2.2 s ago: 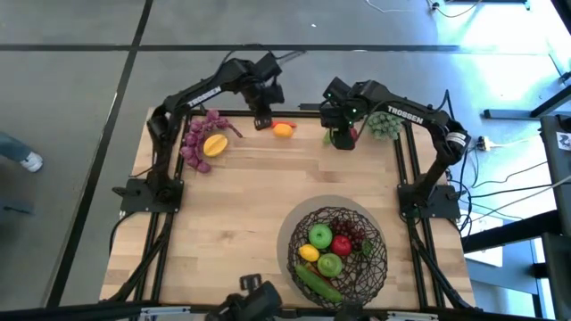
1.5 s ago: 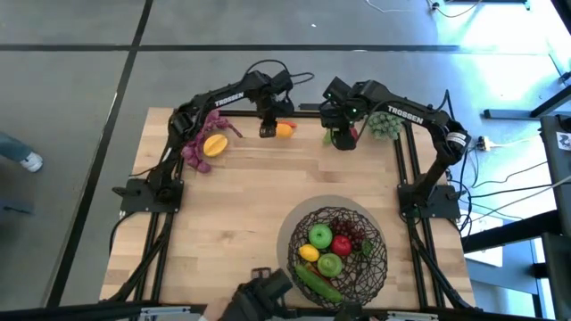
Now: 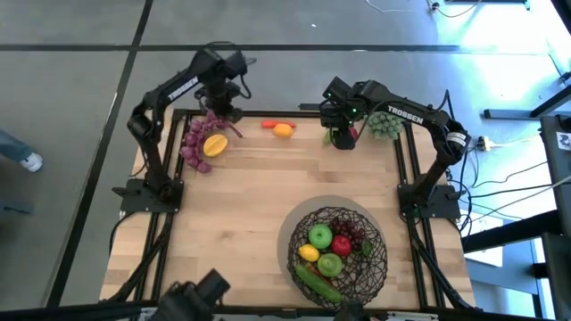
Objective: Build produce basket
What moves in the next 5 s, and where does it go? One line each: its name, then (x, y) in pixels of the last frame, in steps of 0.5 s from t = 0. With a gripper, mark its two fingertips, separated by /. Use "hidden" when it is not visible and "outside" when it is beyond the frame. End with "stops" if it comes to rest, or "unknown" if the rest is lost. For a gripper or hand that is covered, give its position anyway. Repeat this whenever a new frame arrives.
yellow star fruit: (215, 144) (215, 144) (215, 145) (214, 146) (221, 144) (255, 155) (285, 161) (299, 154) (304, 141) (305, 131) (305, 127)
robot's left gripper: (220, 119)/(224, 121) (217, 138)/(221, 140) (216, 140)/(219, 143) (214, 145)/(216, 147) (225, 141)/(225, 141) (250, 150)/(250, 150) (289, 169)/(289, 169) (299, 161)/(299, 161) (299, 136)/(299, 136) (300, 128)/(300, 128) (300, 127)/(300, 127)
robot's right gripper: (332, 138)/(331, 129) (332, 138)/(331, 129) (332, 138)/(331, 129) (332, 139)/(331, 129) (330, 149)/(328, 141) (340, 151)/(336, 141) (353, 160)/(348, 150) (335, 160)/(331, 148) (326, 143)/(325, 131) (320, 134)/(320, 123) (312, 133)/(313, 122)

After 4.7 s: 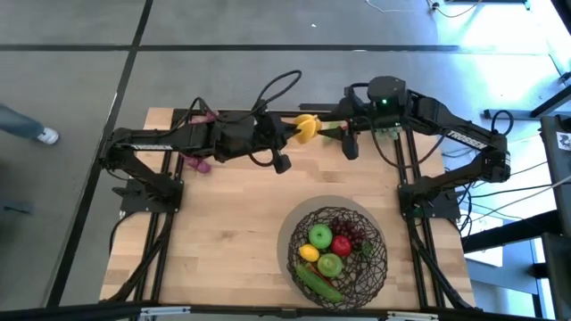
yellow star fruit: (306, 128) (305, 126) (305, 127) (304, 127) (325, 138) (345, 150) (354, 181) (356, 225) (357, 269) (352, 267) (350, 265)
robot's left gripper: (300, 127)/(300, 127) (300, 127)/(300, 127) (300, 126)/(301, 129) (299, 122)/(302, 129) (295, 123)/(298, 131) (284, 122)/(288, 130) (285, 134)/(288, 142) (289, 166)/(290, 175) (286, 194)/(285, 202) stops
robot's right gripper: (317, 133)/(318, 121) (312, 131)/(312, 124) (312, 130)/(312, 128) (311, 128)/(311, 127) (315, 129)/(315, 128) (347, 136)/(347, 135) (382, 196)/(382, 195) (374, 253)/(374, 252) (365, 267)/(365, 266) (358, 265)/(358, 264) (357, 263)/(357, 262)

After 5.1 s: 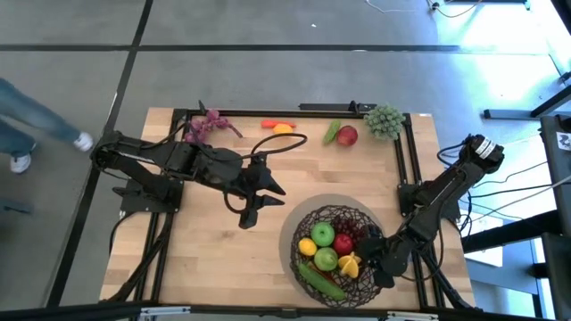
robot's left gripper: (286, 194)/(285, 202) (286, 194)/(285, 202) (286, 194)/(285, 202) (286, 194)/(285, 202) (285, 178)/(285, 186) (284, 146)/(286, 151) (282, 119)/(285, 123) (284, 119)/(283, 125) stops
robot's right gripper: (357, 263)/(357, 261) (357, 264)/(356, 258) (359, 268)/(357, 260) (360, 257)/(359, 249) (350, 218)/(352, 209) (351, 155)/(356, 150) (354, 118)/(361, 117) (347, 118)/(354, 117) (351, 120)/(359, 122) (348, 132)/(355, 134) (341, 144)/(347, 146)

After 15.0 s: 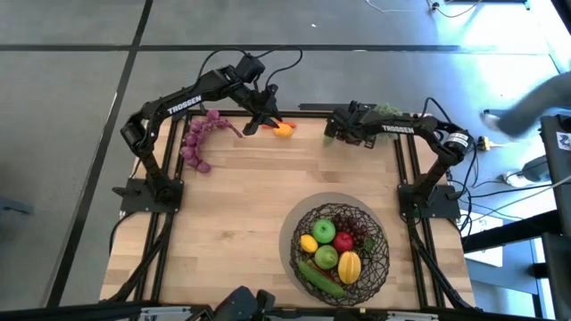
red pomegranate: hidden hidden hidden hidden hidden (341, 144) (327, 150) stops
robot's left gripper: (283, 121)/(281, 126) (283, 120)/(281, 126) (283, 120)/(281, 126) (283, 120)/(281, 126) (283, 120)/(281, 126) (283, 120)/(281, 126) (283, 119)/(281, 125) (282, 122)/(281, 127) (288, 133)/(288, 138) stops
robot's right gripper: (344, 136)/(349, 138) (348, 134)/(351, 136) (349, 135)/(349, 135) (350, 135)/(350, 135) (345, 138)/(345, 138) (343, 142)/(343, 142) (340, 147)/(340, 147) (340, 149)/(340, 149) (339, 154)/(339, 154) (340, 150)/(340, 149) (334, 149)/(337, 139)

